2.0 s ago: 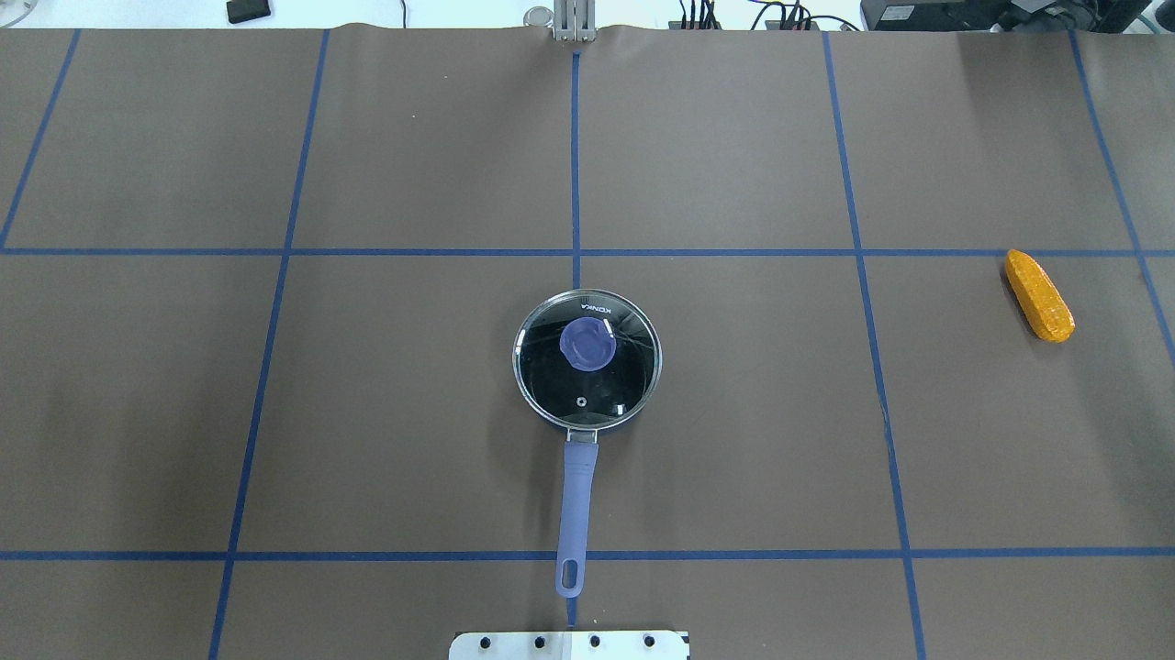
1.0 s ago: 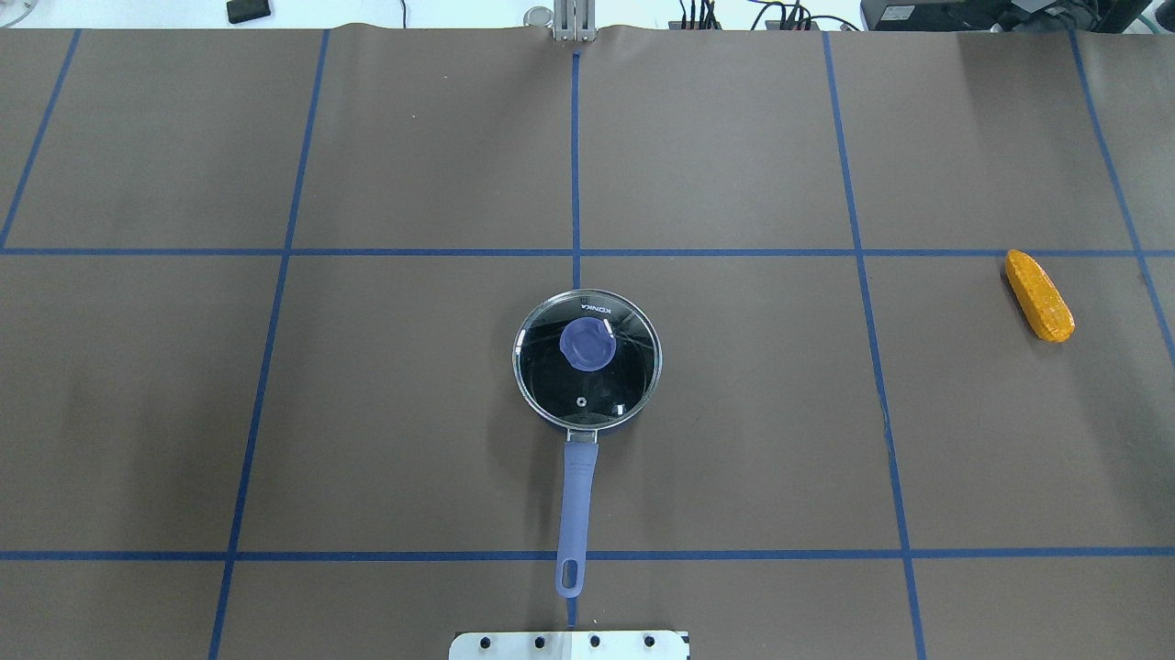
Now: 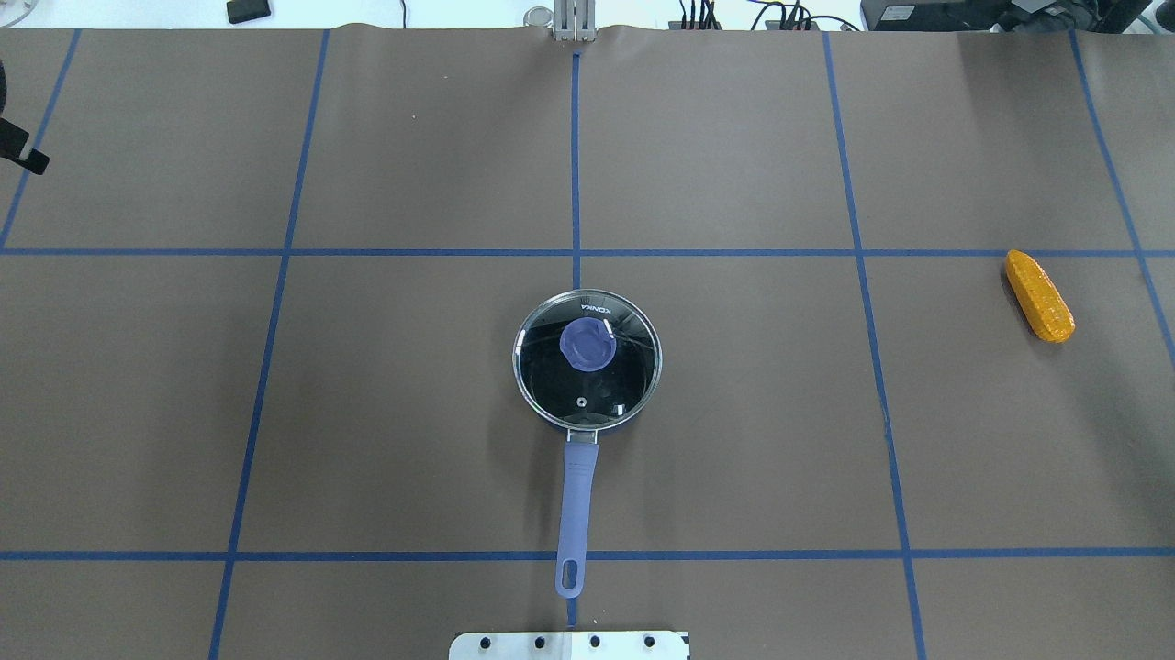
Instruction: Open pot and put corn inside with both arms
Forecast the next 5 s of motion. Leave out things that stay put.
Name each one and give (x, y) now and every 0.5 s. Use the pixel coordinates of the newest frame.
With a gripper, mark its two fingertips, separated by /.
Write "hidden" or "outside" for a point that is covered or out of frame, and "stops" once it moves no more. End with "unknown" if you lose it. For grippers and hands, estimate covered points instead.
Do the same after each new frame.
robot's left gripper: outside/(42, 167) (93, 140)/(156, 151) (188, 155)/(256, 155) (294, 165)/(367, 161) (380, 191)/(458, 190) (459, 207)/(538, 208) (506, 237)/(584, 242) (533, 287)/(610, 296) (543, 316)/(619, 326) (546, 328)/(621, 340) (549, 336)/(618, 348)
robot's right gripper: outside outside outside outside outside (1148, 236)/outside (1133, 242)/outside (1131, 248)/outside stops

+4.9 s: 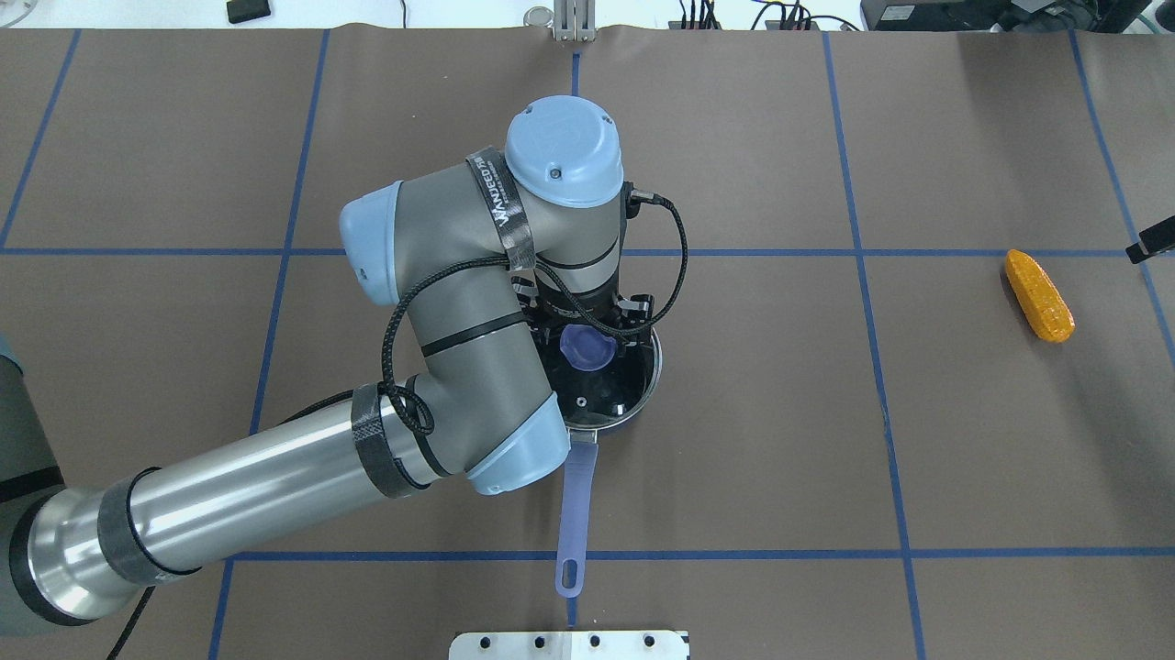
glass lid with blue knob: (587, 359) (587, 359) (587, 359) (587, 359) (587, 359) (586, 357) (584, 356) (562, 347) (490, 318) (410, 294) (338, 271)
robot's left gripper: (548, 336)/(619, 347) (552, 340)/(614, 351) (555, 345)/(618, 354) (558, 347)/(615, 356) (559, 349)/(613, 356) (560, 348)/(613, 355) (563, 347)/(617, 355) (532, 337)/(587, 346) (459, 310)/(512, 322) (372, 280)/(423, 298) (298, 256)/(345, 277)
robot's right gripper: (1133, 255)/outside (1132, 257)/outside (1131, 256)/outside (1131, 255)/outside (1130, 256)/outside (1129, 256)/outside (1129, 255)/outside (1115, 260)/(1173, 244) (1080, 266)/(1136, 247) (1036, 266)/(1091, 247) (1007, 288)/(1062, 265)

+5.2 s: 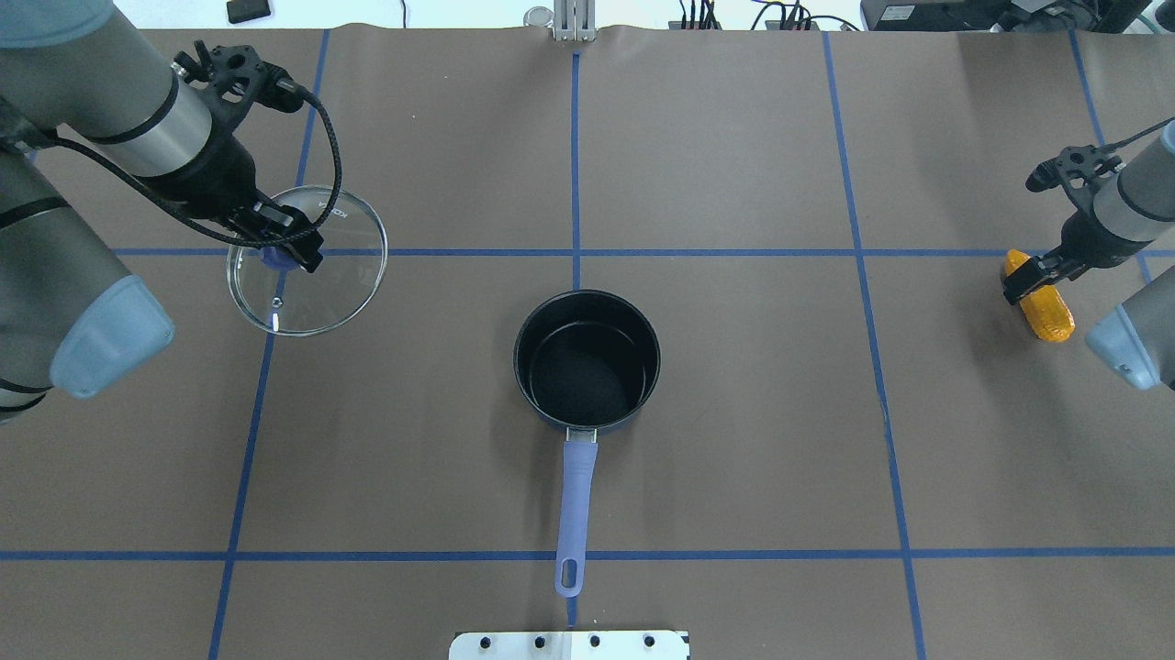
glass lid with blue knob: (307, 260) (276, 249) (268, 248) (252, 257) (212, 266) (167, 275) (143, 292) (146, 298) (154, 304) (167, 304) (180, 304)
yellow corn cob: (1039, 297) (1039, 297) (1035, 293) (995, 268) (871, 257) (705, 286) (618, 320) (588, 335) (584, 341) stops
robot's left gripper: (268, 243)/(314, 264) (231, 229)/(276, 251) (226, 229)/(271, 251) (215, 238)/(260, 261) (171, 245)/(213, 270) (125, 253)/(167, 279) (103, 272)/(145, 295) (107, 281)/(146, 303) (118, 288)/(156, 308) (136, 295)/(174, 314) (153, 291)/(189, 309)
robot's right gripper: (1010, 299)/(1064, 276) (1016, 313)/(1067, 290) (1019, 304)/(1042, 294) (984, 280)/(1007, 269) (856, 264)/(883, 256) (686, 298)/(716, 293) (600, 333)/(631, 326) (569, 350)/(601, 342) (567, 356)/(598, 347) (570, 363)/(601, 353) (571, 365)/(602, 356)

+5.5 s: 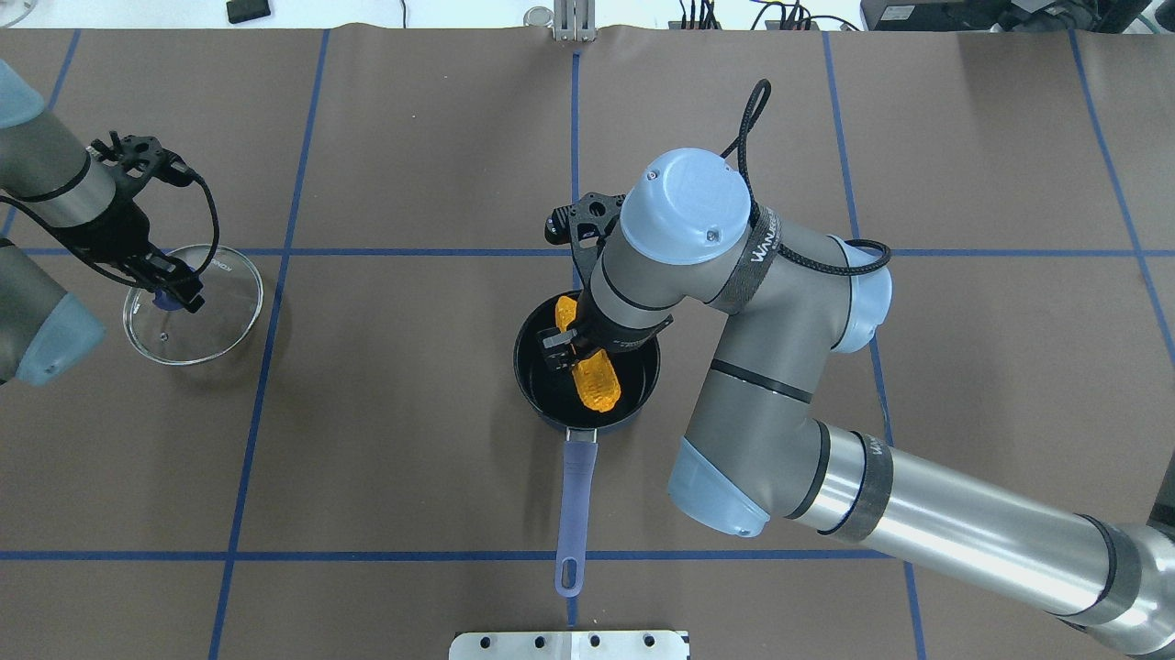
yellow corn cob: (586, 354) (573, 378) stops
robot's left gripper: (159, 288)/(196, 306) (159, 289)/(195, 307) (150, 280)/(201, 306) (105, 239)/(161, 265) (4, 192)/(69, 215) outside outside outside outside outside outside
robot's right gripper: (567, 367)/(604, 356) (551, 367)/(620, 346) (554, 362)/(623, 341) (605, 317)/(673, 300) (644, 289)/(711, 273) (653, 266)/(720, 252) (688, 218)/(756, 209) (798, 102)/(870, 105) (950, 106)/(1022, 99) (1048, 176)/(1120, 172) (1137, 215)/outside

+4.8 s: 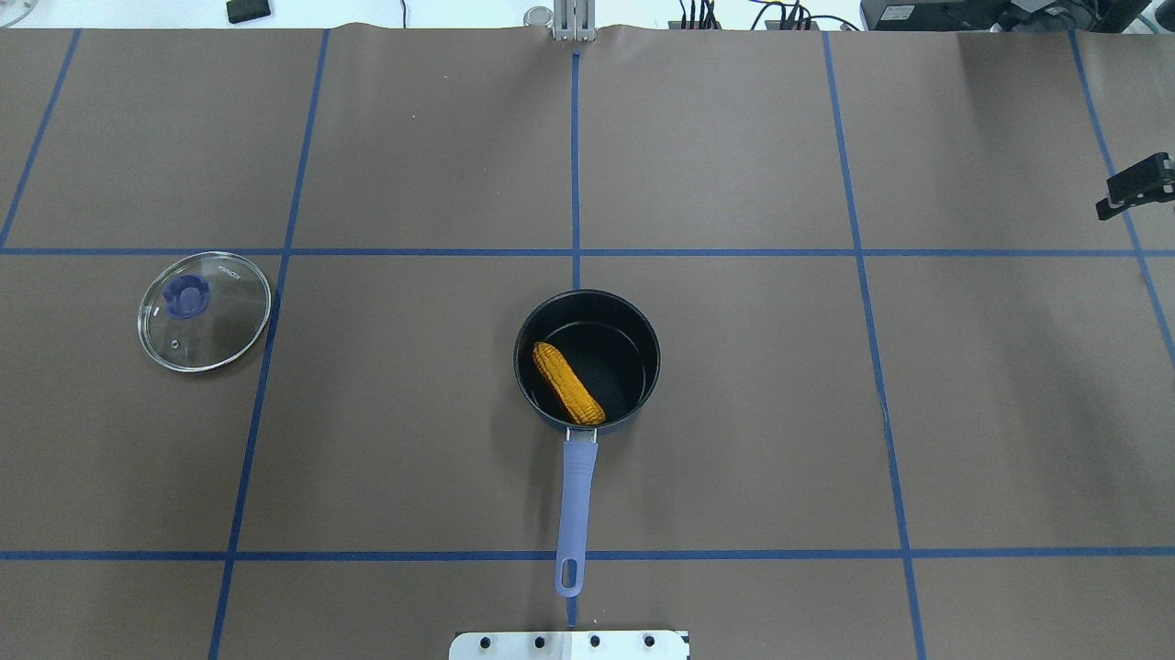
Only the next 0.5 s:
robot's right gripper: (1099, 209)/(1170, 211) outside

